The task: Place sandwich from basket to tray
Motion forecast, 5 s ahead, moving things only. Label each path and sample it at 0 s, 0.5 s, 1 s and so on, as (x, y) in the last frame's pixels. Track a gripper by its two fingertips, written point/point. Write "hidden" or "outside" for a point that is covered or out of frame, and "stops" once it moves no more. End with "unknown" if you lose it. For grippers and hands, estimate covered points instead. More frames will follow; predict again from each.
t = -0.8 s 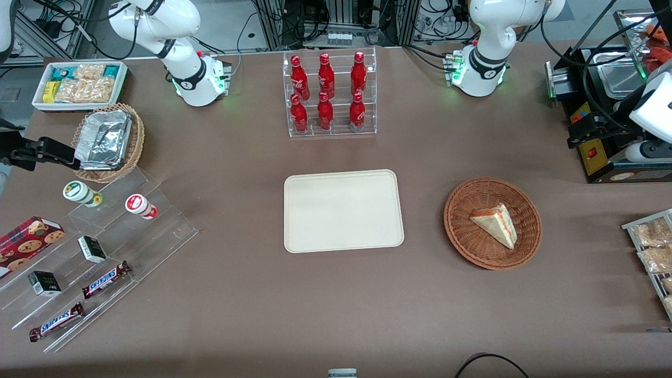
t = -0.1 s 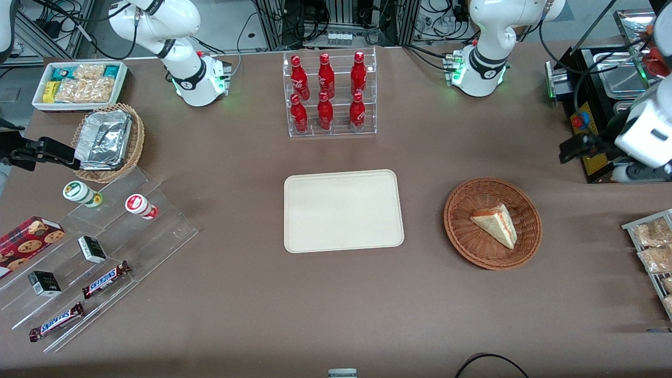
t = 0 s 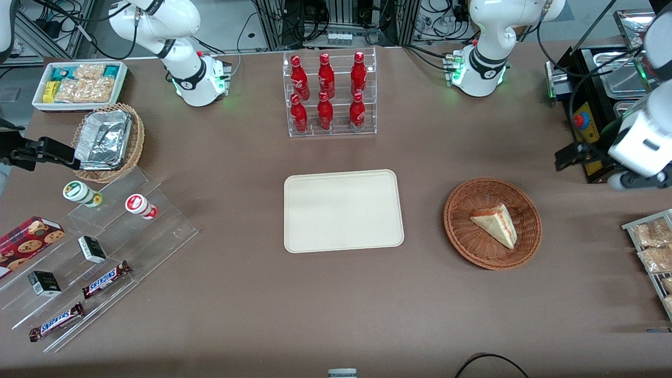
triangular sandwich: (497, 225) (497, 225) (497, 225) (497, 225) (497, 225) (497, 225) (505, 225) (474, 219) (406, 212) (360, 210) (344, 212)
gripper: (559, 166)/(601, 162) (518, 209)/(549, 197) (503, 220)/(523, 202) (495, 221)/(513, 201) (491, 225)/(507, 205) (490, 224)/(501, 211) (500, 220)/(503, 215) (485, 213)/(490, 209) (396, 188)/(402, 186) (348, 193)/(354, 192) (341, 197)/(346, 197)

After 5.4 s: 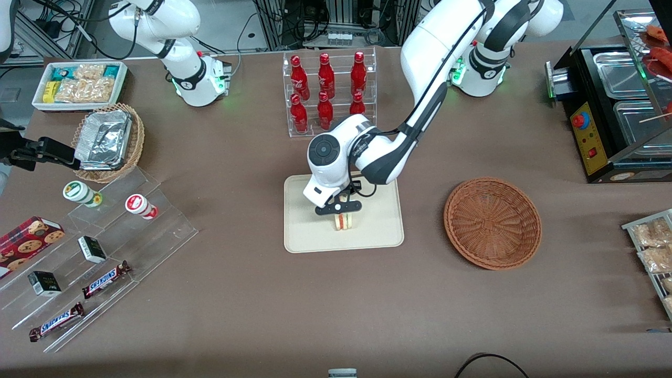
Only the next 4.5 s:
gripper: (339, 197)/(344, 196) (336, 196)/(346, 194) (327, 194)/(355, 190) (370, 182)/(403, 170) (433, 166)/(471, 153) (501, 149)/(543, 139) (538, 140)/(582, 135) (564, 133)/(609, 131) (576, 127)/(622, 125) (576, 128)/(622, 127)

